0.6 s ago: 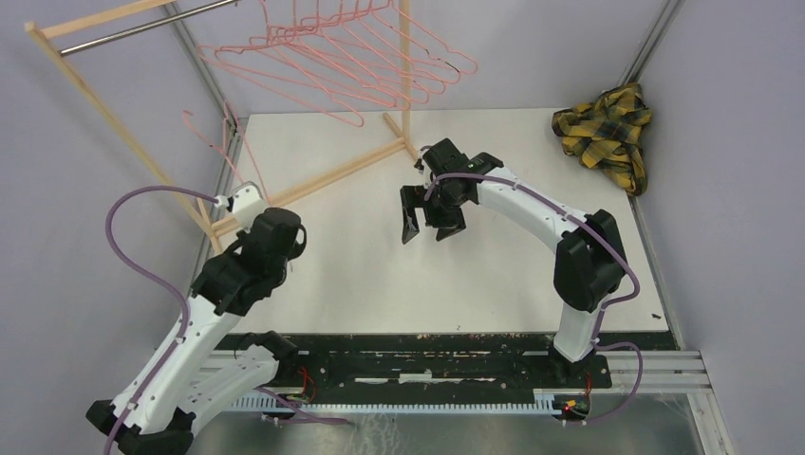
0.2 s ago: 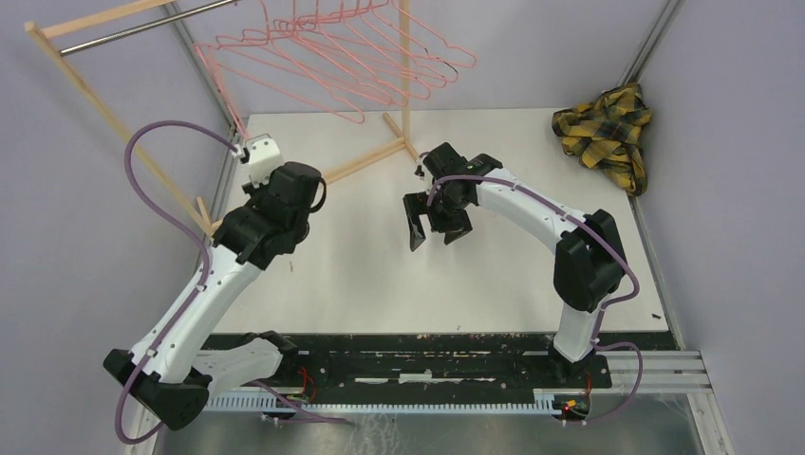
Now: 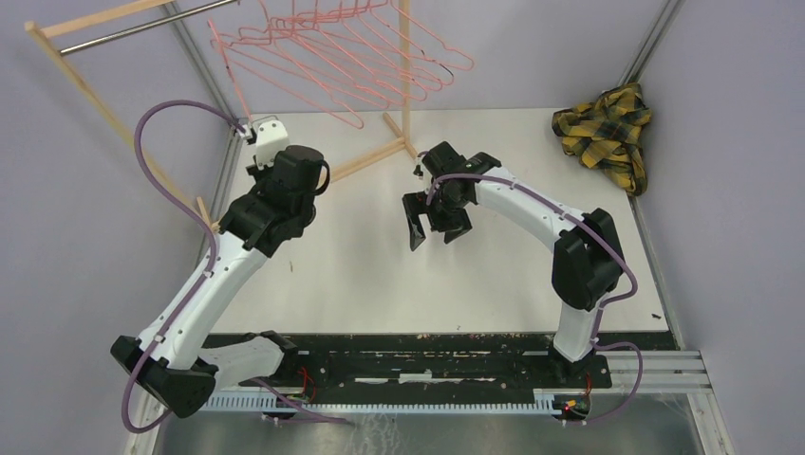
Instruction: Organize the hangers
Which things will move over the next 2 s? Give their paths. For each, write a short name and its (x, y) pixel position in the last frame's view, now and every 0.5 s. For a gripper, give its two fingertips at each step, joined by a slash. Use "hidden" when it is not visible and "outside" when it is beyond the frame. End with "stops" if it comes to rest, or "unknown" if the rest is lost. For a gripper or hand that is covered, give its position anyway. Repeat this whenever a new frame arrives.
pink wire hanger: (234, 79) (228, 63) (228, 55) (239, 63) (250, 81)
robot's left gripper: (272, 177)/(272, 177) (253, 152)/(253, 152) (266, 153)/(267, 153) (265, 188)/(303, 176) (290, 232)/(324, 222)
robot's right gripper: (413, 247)/(444, 241) (413, 246)/(444, 240) (416, 242)/(447, 236) (422, 239)/(453, 232) (442, 229)/(474, 216)

